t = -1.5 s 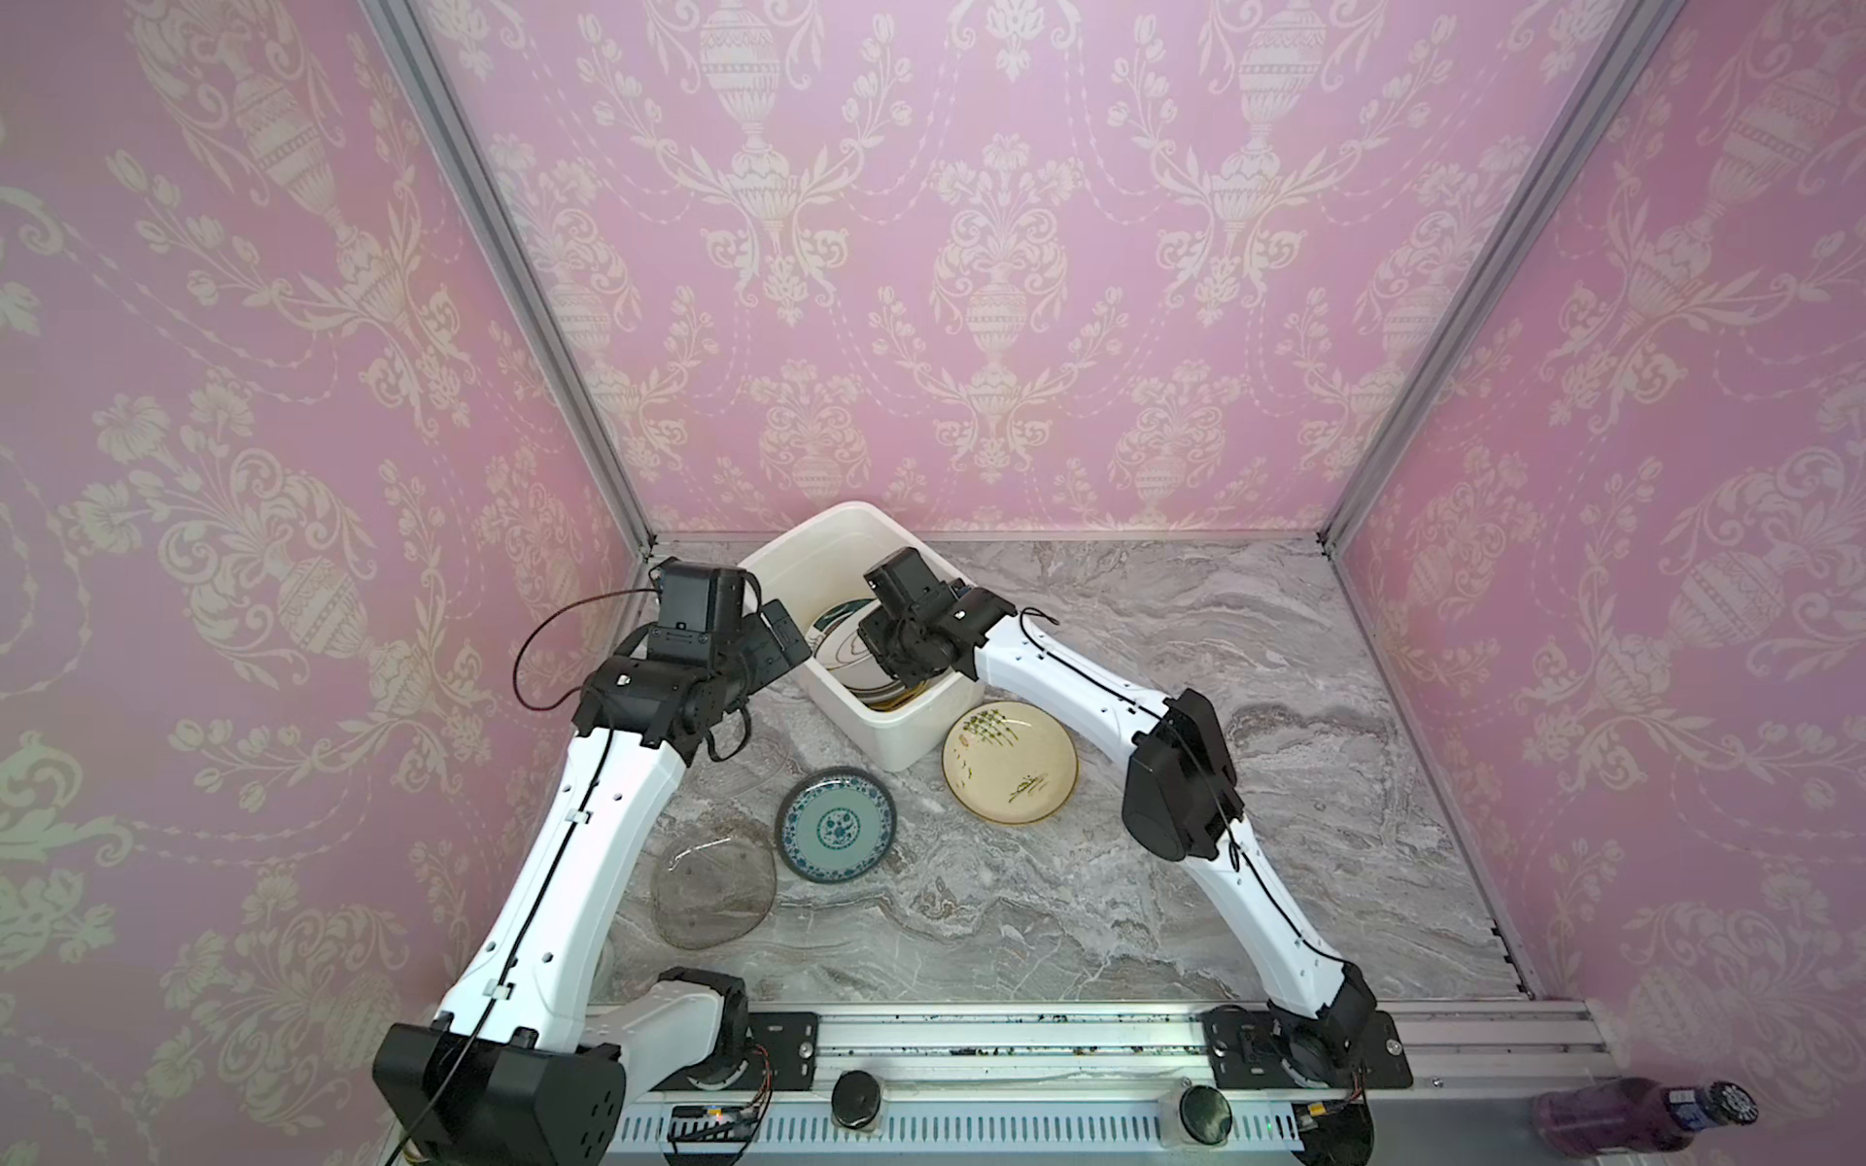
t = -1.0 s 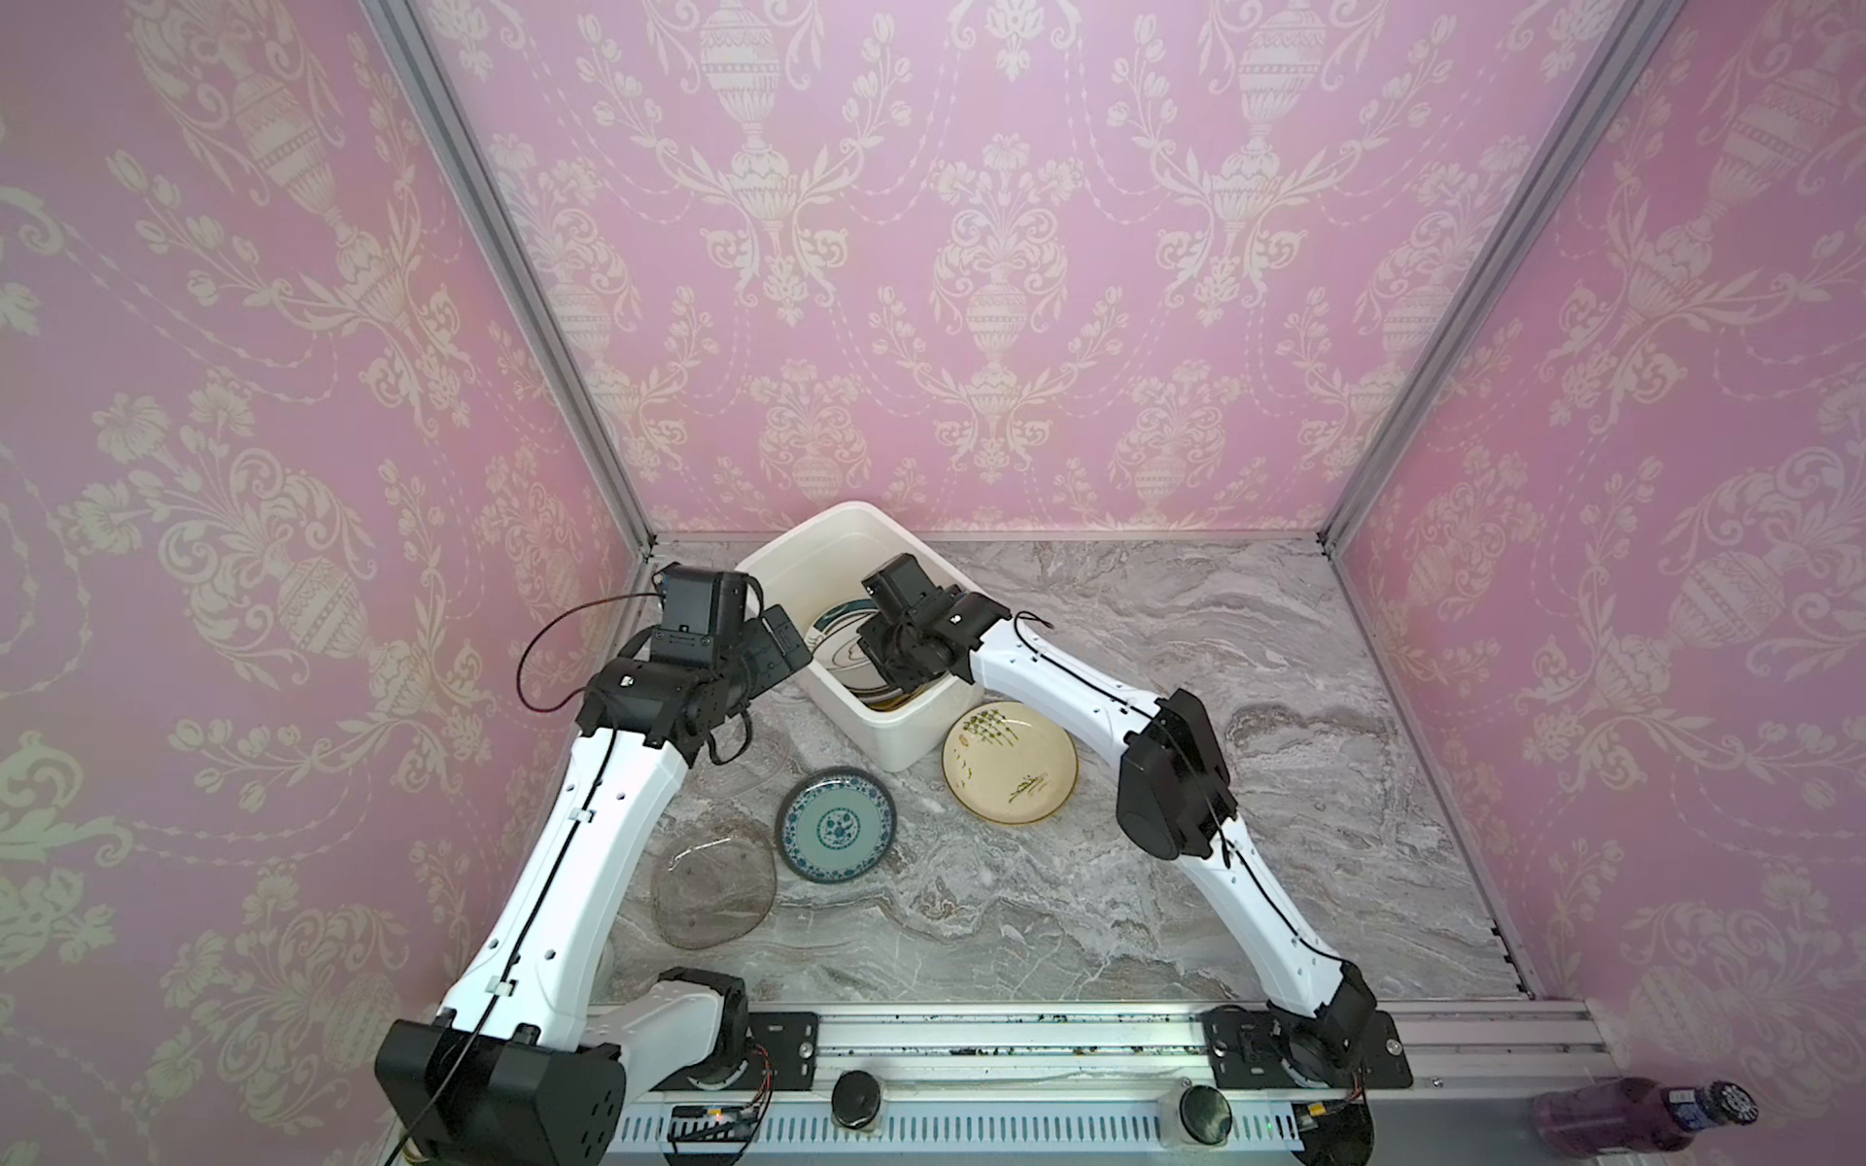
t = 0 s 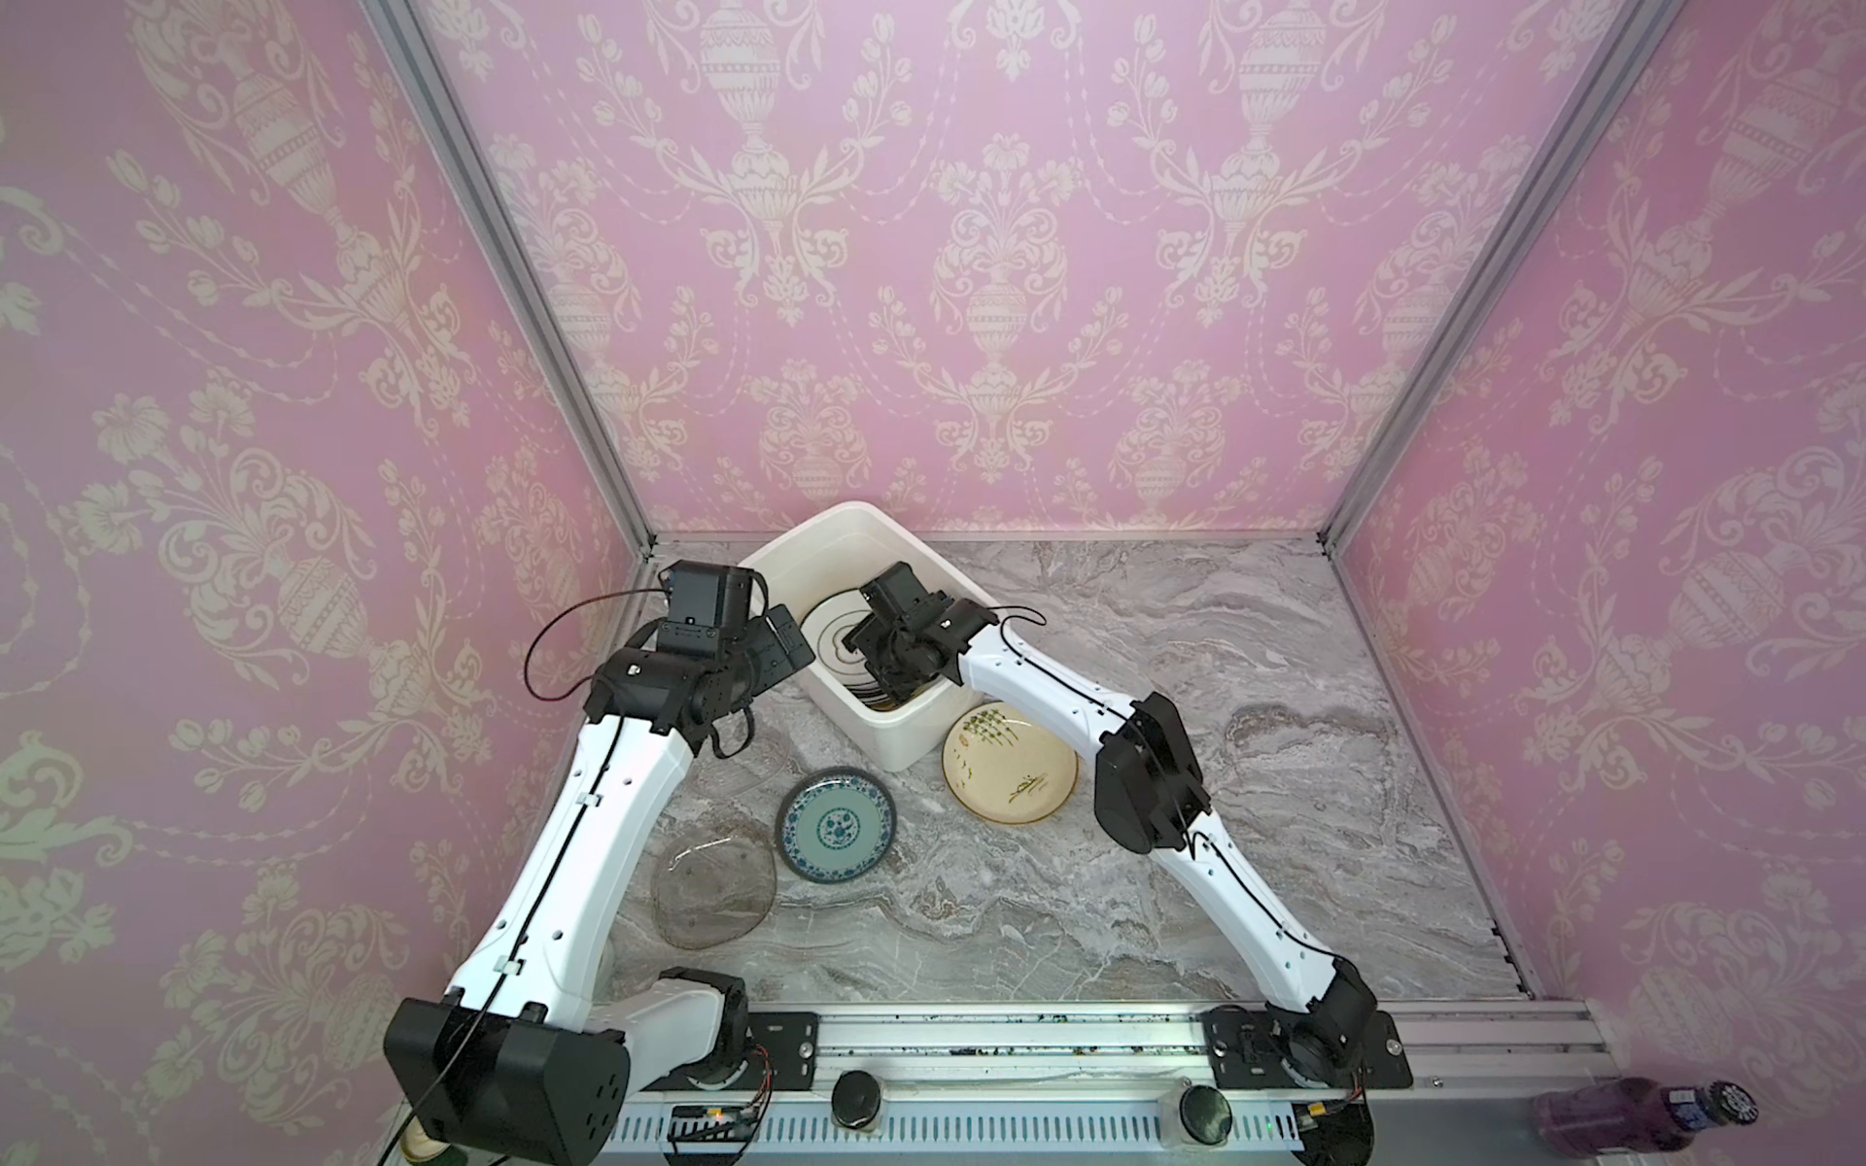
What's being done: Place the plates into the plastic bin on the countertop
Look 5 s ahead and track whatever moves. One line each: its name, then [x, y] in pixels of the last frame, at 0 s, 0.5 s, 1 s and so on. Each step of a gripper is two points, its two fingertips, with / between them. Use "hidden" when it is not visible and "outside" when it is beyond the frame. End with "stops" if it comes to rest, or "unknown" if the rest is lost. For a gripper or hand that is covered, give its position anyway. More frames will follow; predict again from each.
robot's left gripper: [720, 683]/[793, 639] [719, 677]/[793, 634] [704, 667]/[780, 622] [672, 666]/[754, 619] [720, 671]/[790, 621] [836, 699]/[910, 661] [904, 774]/[986, 753] [921, 769]/[1001, 745] stops
robot's right gripper: [851, 644]/[881, 678] [841, 628]/[886, 675] [849, 613]/[897, 661] [852, 561]/[909, 608] [956, 585]/[1028, 606] [1112, 644]/[1179, 667] [1114, 715]/[1160, 744] [1089, 764]/[1122, 780] [1055, 761]/[1069, 766] [1062, 763]/[1079, 767] [1072, 763]/[1091, 767]

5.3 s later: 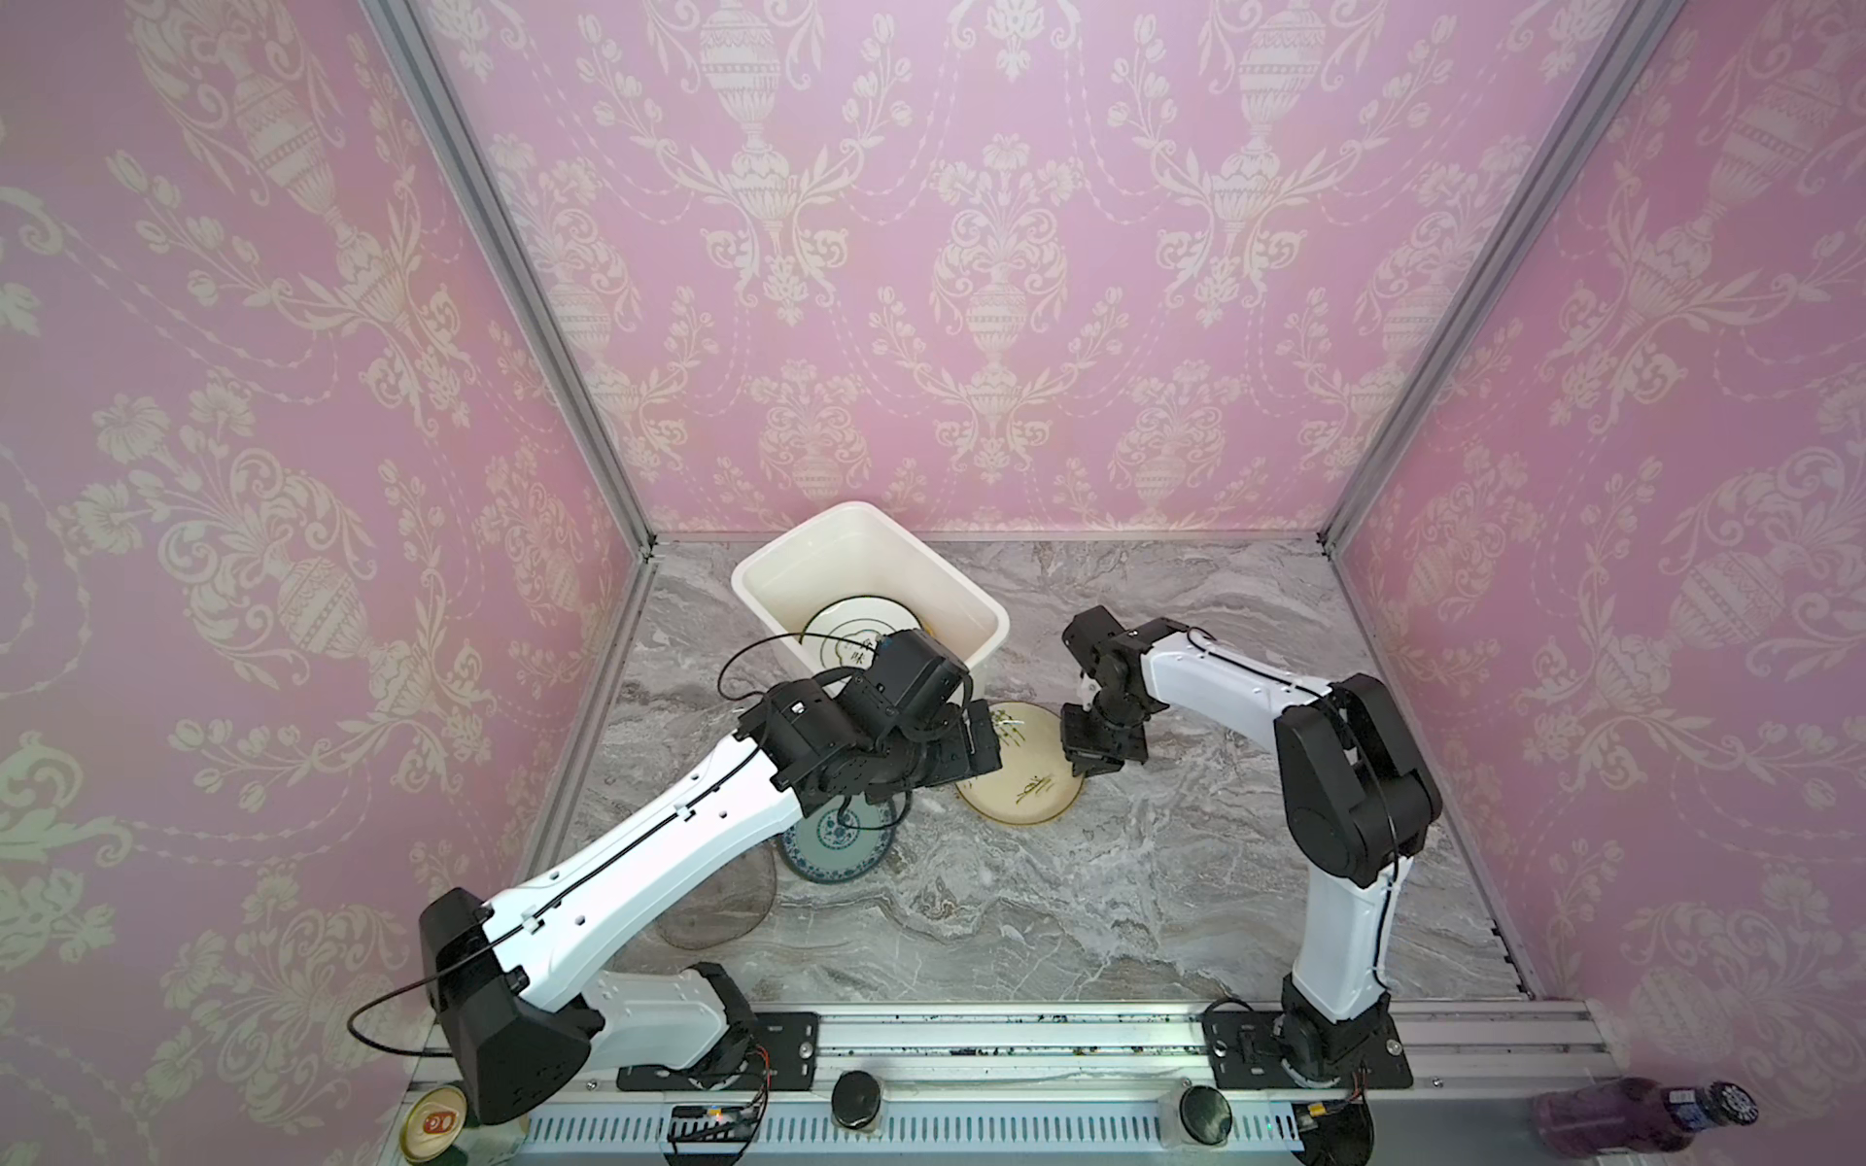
cream plate with leaf pattern: [1018, 761] [1044, 781] [1077, 818] [1096, 840] [1096, 840] [1096, 840] [1092, 826] [1086, 808] [1079, 800] [1081, 799] [1084, 751]
robot's left gripper: [916, 769]/[997, 746] [926, 766]/[1006, 744] [964, 772]/[1045, 759] [979, 810]/[1058, 798] [1011, 854]/[1083, 835] [1032, 867]/[1089, 839] [1042, 858]/[1085, 832] [1042, 858]/[1083, 832] [1039, 860]/[1080, 833] [1045, 856]/[1087, 828] [1033, 789]/[1088, 772]
robot's right gripper: [1076, 772]/[1083, 774] [1108, 786]/[1112, 787] [1150, 840]/[1153, 840] [1155, 846]/[1186, 852] [1144, 821]/[1185, 844] [1127, 829]/[1162, 856] [1127, 821]/[1155, 847] [1118, 795]/[1138, 817] [1106, 804]/[1119, 816] [1114, 820]/[1119, 825] [1145, 774]/[1152, 779]

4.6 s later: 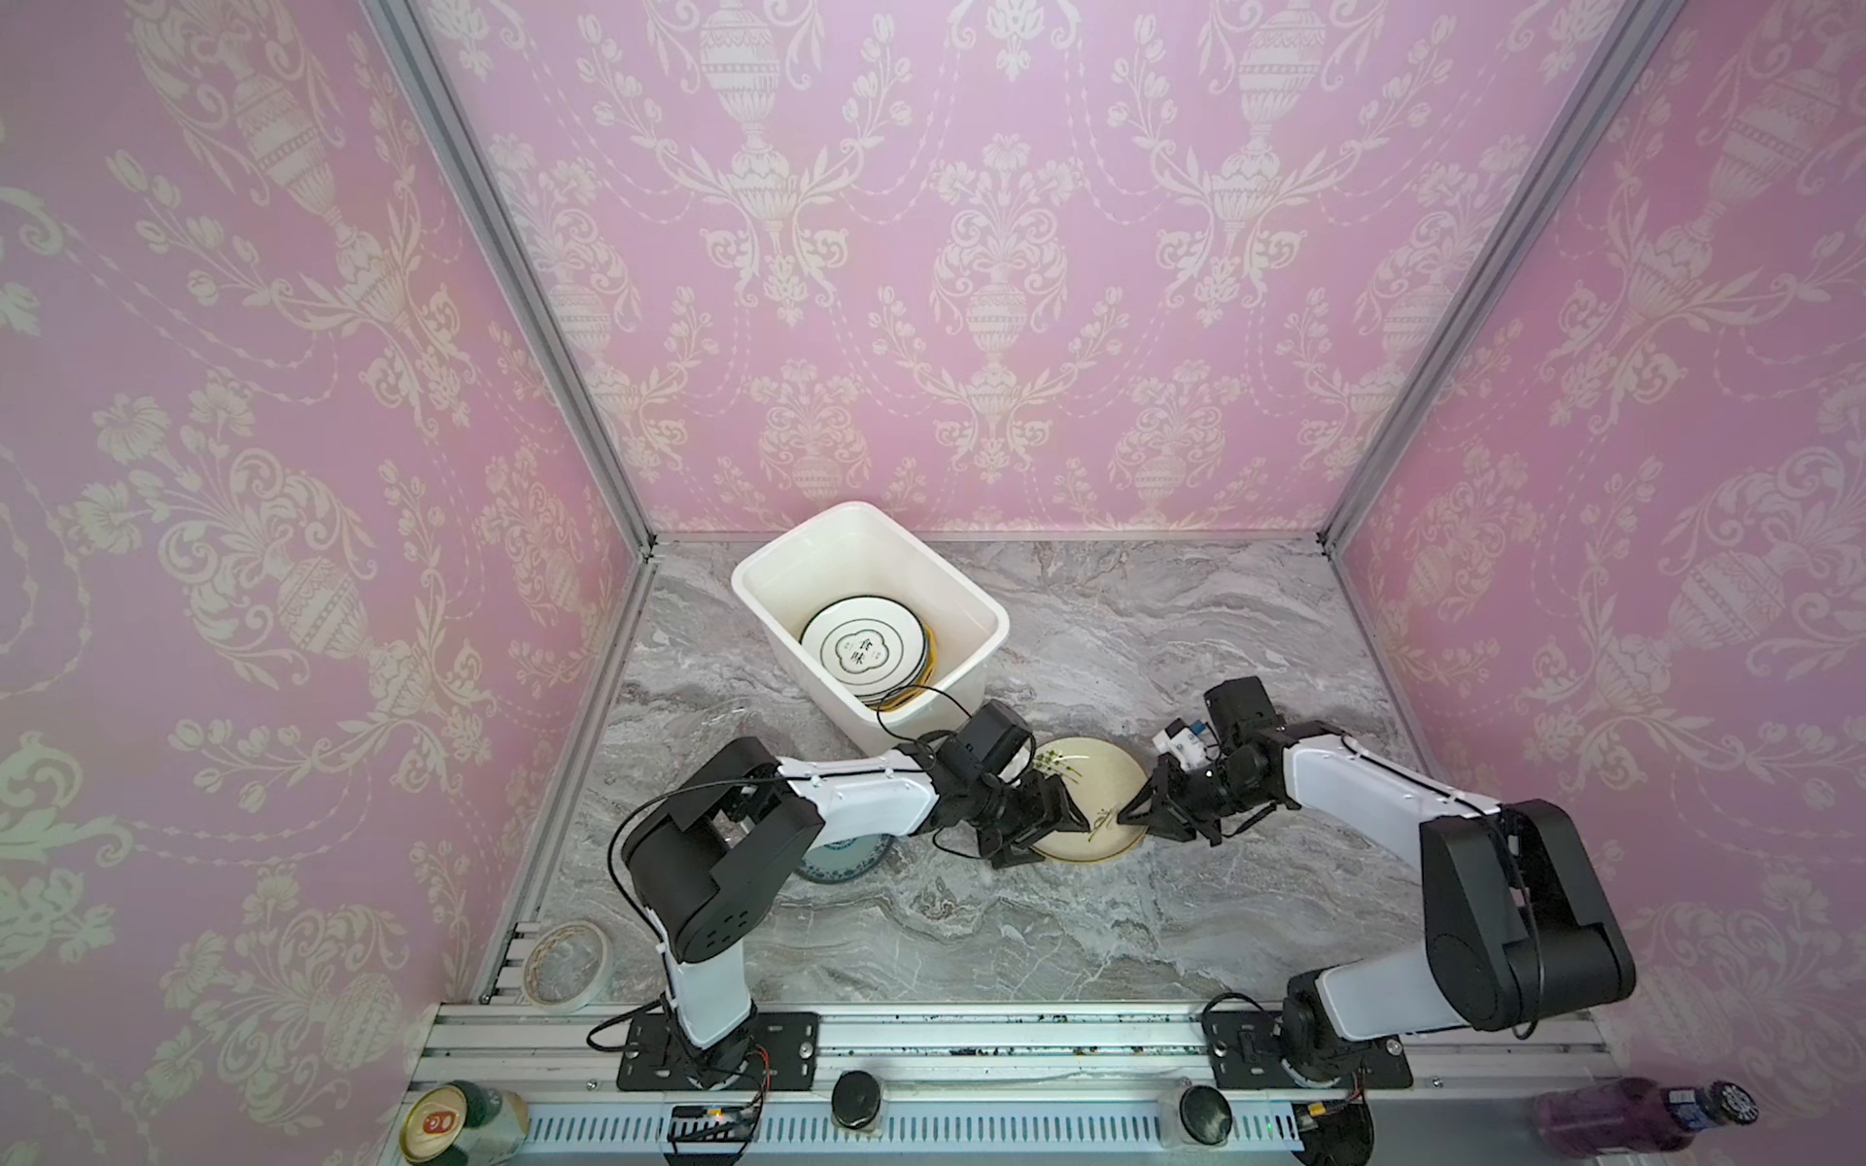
cream plate with leaf pattern: [1082, 799] [1085, 739] [1088, 680] [1053, 627] [963, 593] [896, 585] [868, 585] [859, 574] [850, 571] [845, 598] [843, 603]
robot's left gripper: [1044, 854]/[1087, 827] [1027, 770]/[1085, 758] [940, 673]/[1008, 663] [856, 643]/[928, 627] [796, 618]/[877, 604] [774, 622]/[865, 608] [795, 661]/[864, 615] [788, 679]/[853, 625] [772, 676]/[837, 622] [759, 675]/[826, 621] [749, 675]/[816, 620]
robot's right gripper: [1117, 820]/[1124, 825] [1152, 769]/[1158, 774] [1171, 701]/[1178, 706] [1110, 649]/[1117, 654] [1003, 608]/[1009, 613] [929, 615]/[935, 622] [889, 610]/[894, 617] [876, 598]/[880, 605] [875, 598]/[878, 605] [863, 631]/[868, 637] [864, 635]/[869, 643]

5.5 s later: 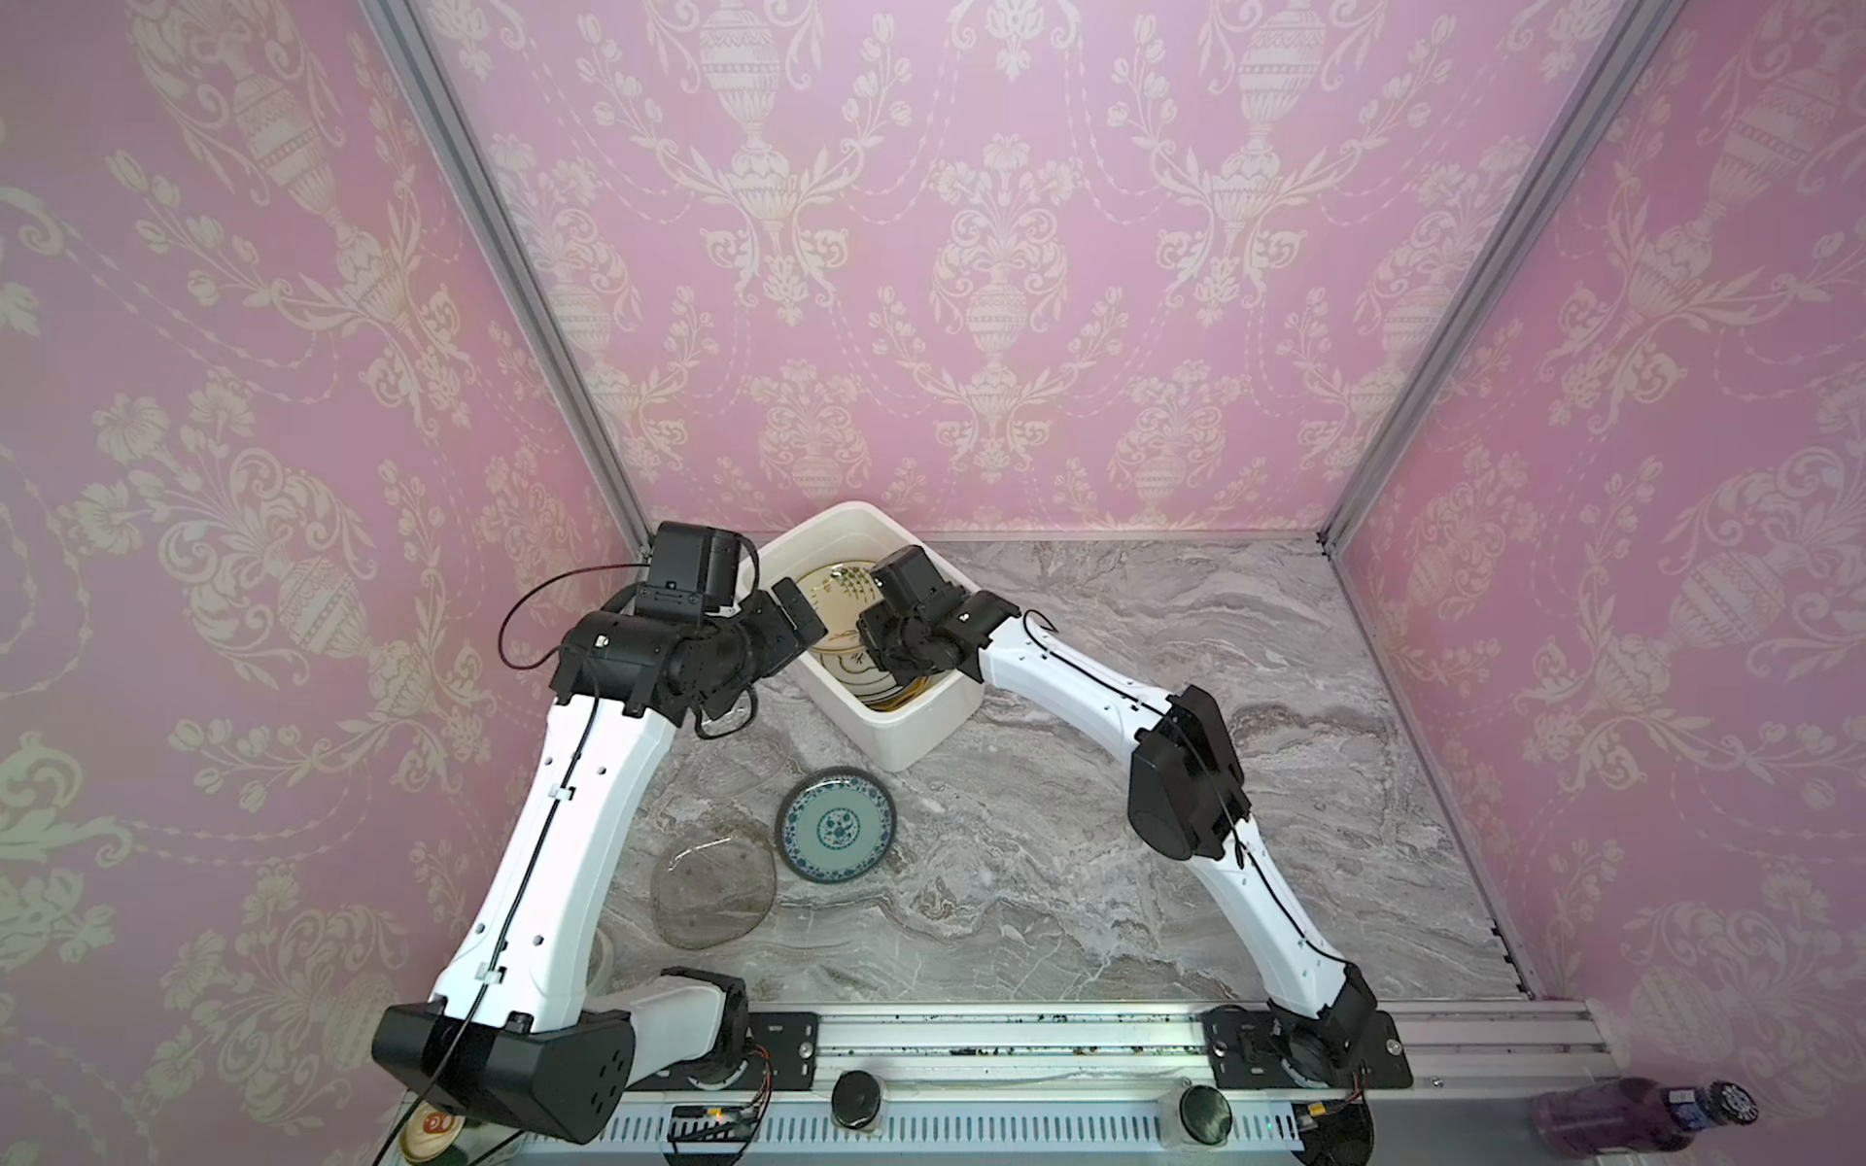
robot's left gripper: [747, 675]/[815, 621] [744, 677]/[813, 623] [740, 680]/[809, 626] [736, 681]/[805, 626] [729, 681]/[797, 624] [716, 673]/[785, 614] [679, 679]/[758, 622] [665, 731]/[752, 677] [703, 816]/[784, 760] [721, 829]/[784, 761] [740, 830]/[788, 756]
robot's right gripper: [863, 637]/[866, 644] [866, 657]/[870, 664] [863, 656]/[867, 663] [857, 650]/[866, 666] [845, 618]/[870, 670] [848, 612]/[880, 671] [875, 531]/[915, 592] [949, 510]/[995, 560] [1026, 716]/[1067, 741] [981, 806]/[1024, 815] [936, 820]/[976, 835]

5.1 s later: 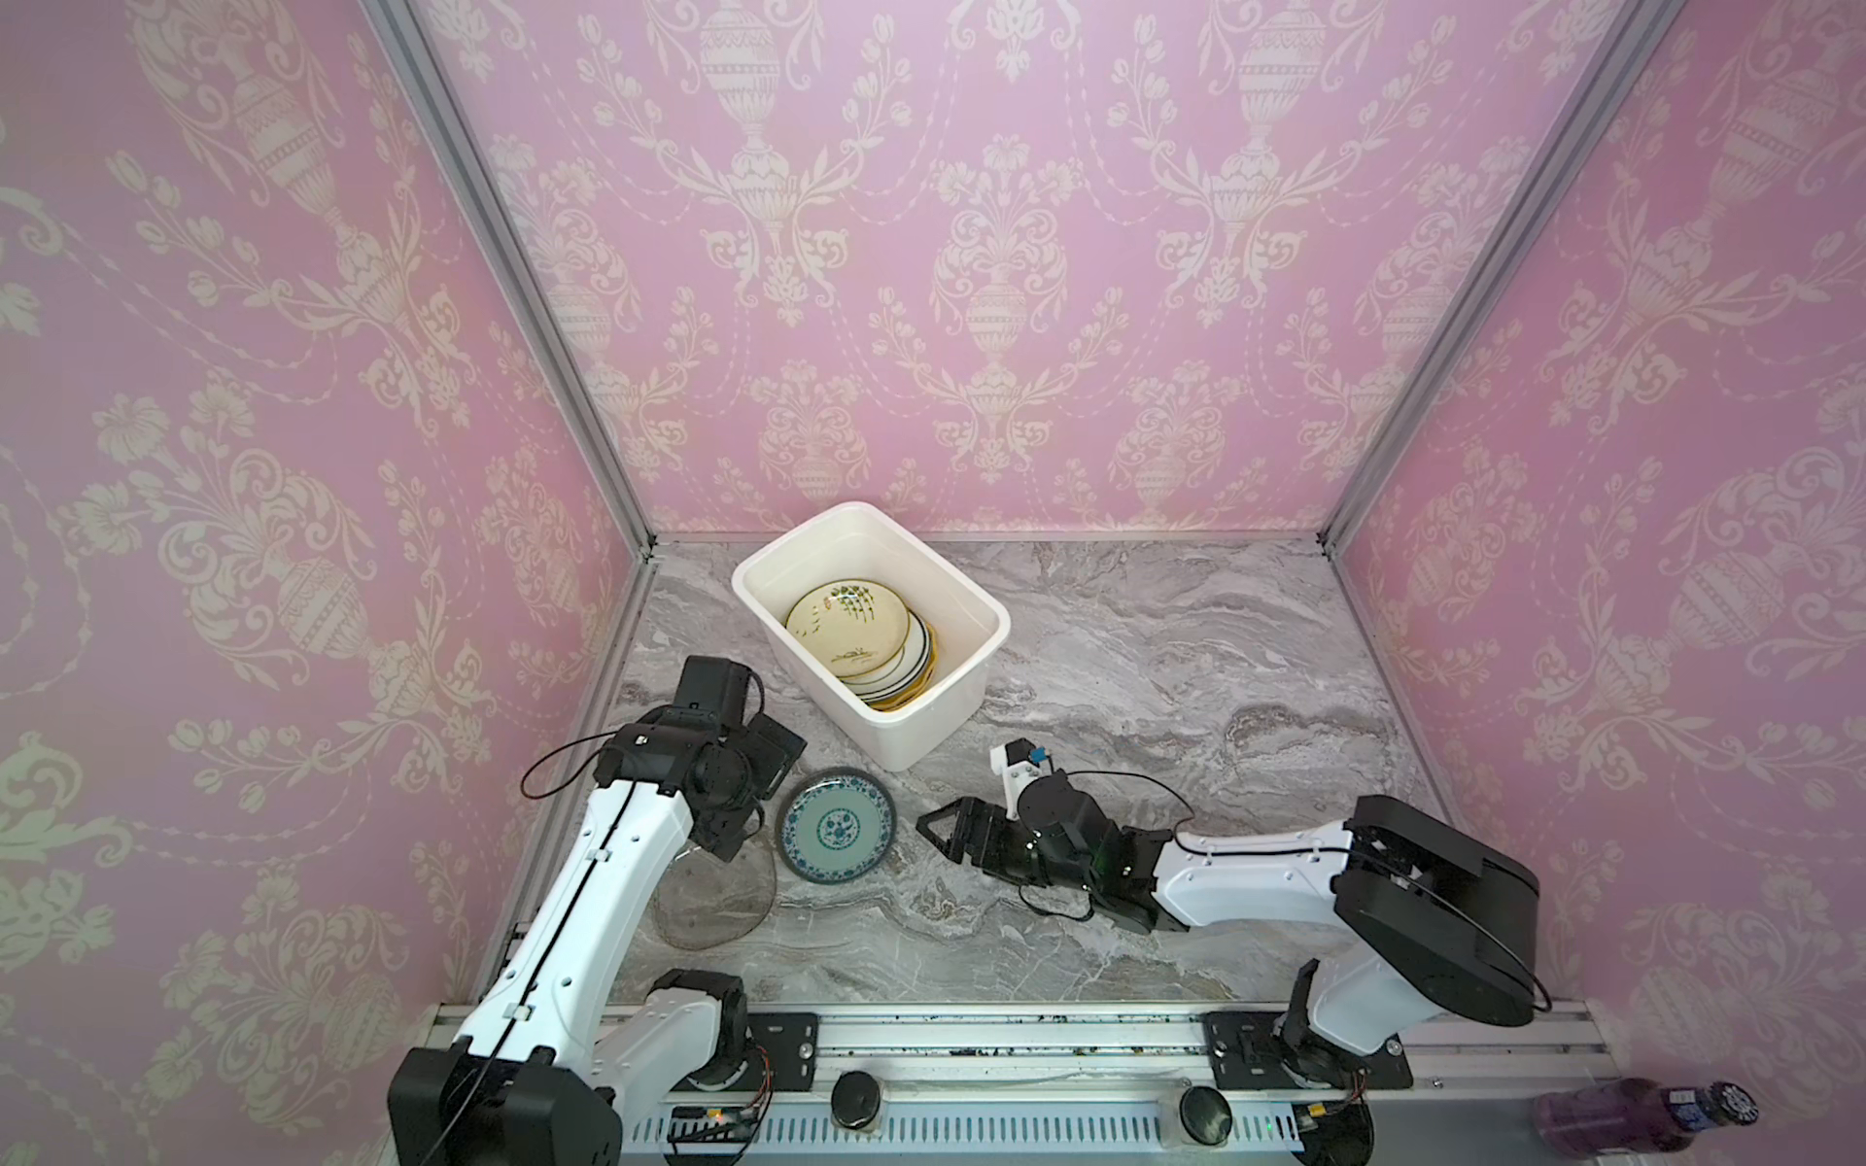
blue patterned plate: [834, 825] [834, 825] [834, 825] [834, 825] [834, 825] [831, 825] [833, 826] [836, 827] [865, 840] [904, 807] [905, 704]
robot's left gripper: [744, 827]/[791, 755] [756, 830]/[802, 762] [768, 831]/[816, 767] [776, 829]/[819, 772] [780, 828]/[819, 776] [780, 830]/[820, 778] [781, 829]/[820, 778] [782, 829]/[822, 778] [751, 785]/[802, 724] [716, 730]/[771, 662] [709, 671]/[772, 618]
robot's right gripper: [918, 823]/[958, 841] [886, 827]/[918, 856] [866, 819]/[894, 851] [860, 820]/[887, 851] [858, 820]/[881, 847] [842, 819]/[861, 842] [843, 831]/[853, 843] [848, 835]/[851, 838] [871, 848]/[875, 851] [932, 844]/[937, 844] [939, 678]/[944, 681]

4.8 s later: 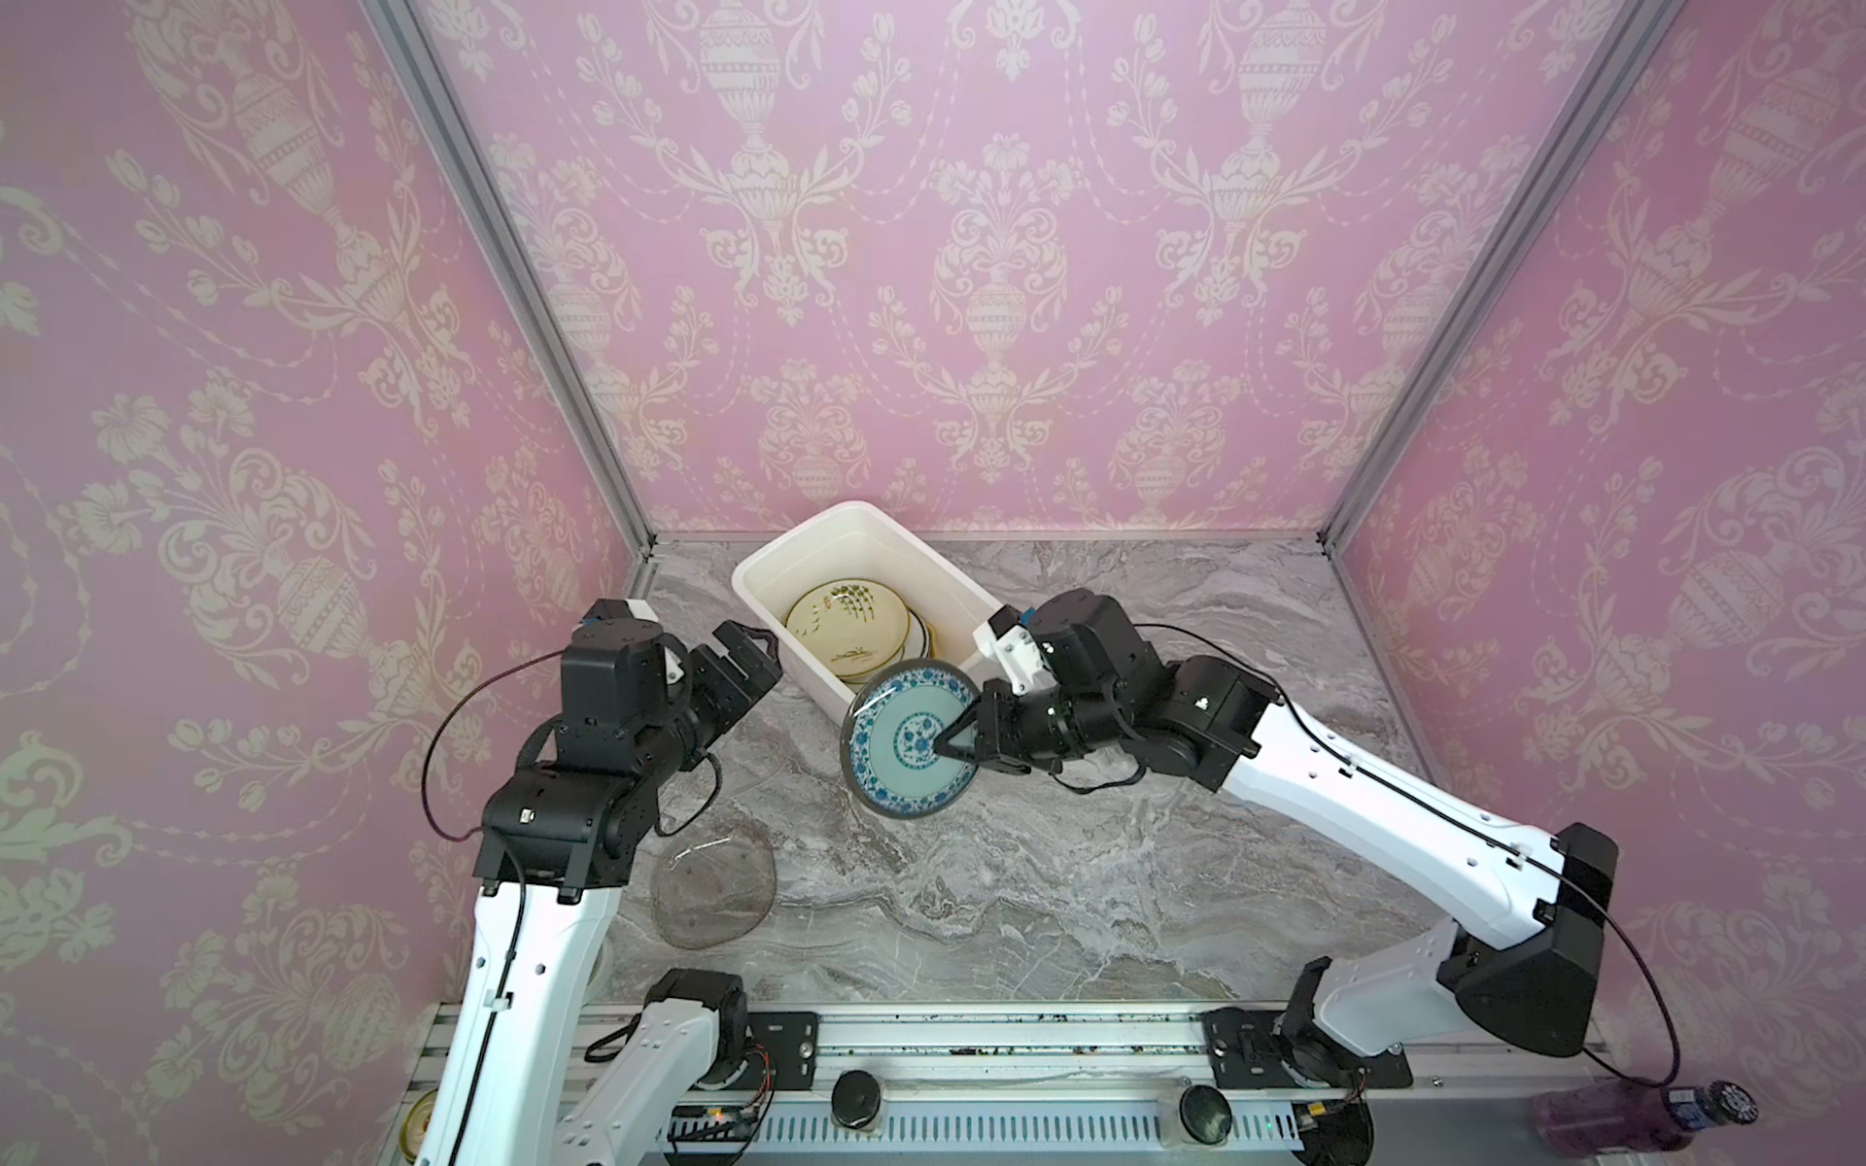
blue patterned plate: [913, 737] [893, 655] [876, 592] [869, 607] [863, 623] [856, 635] [850, 631] stops
robot's left gripper: [715, 697]/[774, 638] [702, 652]/[774, 608] [692, 625]/[773, 590] [700, 622]/[783, 595] [708, 630]/[791, 605] [720, 639]/[802, 617] [725, 644]/[808, 624] [728, 646]/[812, 628] [723, 644]/[808, 626] [714, 640]/[801, 622] [695, 638]/[785, 618]
robot's right gripper: [936, 747]/[941, 748] [914, 635]/[918, 639] [884, 605]/[887, 610] [861, 622]/[864, 627] [866, 643]/[868, 648] [858, 642]/[860, 647] [850, 620]/[857, 644] [841, 585]/[856, 649] [842, 584]/[856, 649] [846, 579]/[861, 644] [852, 557]/[867, 624]

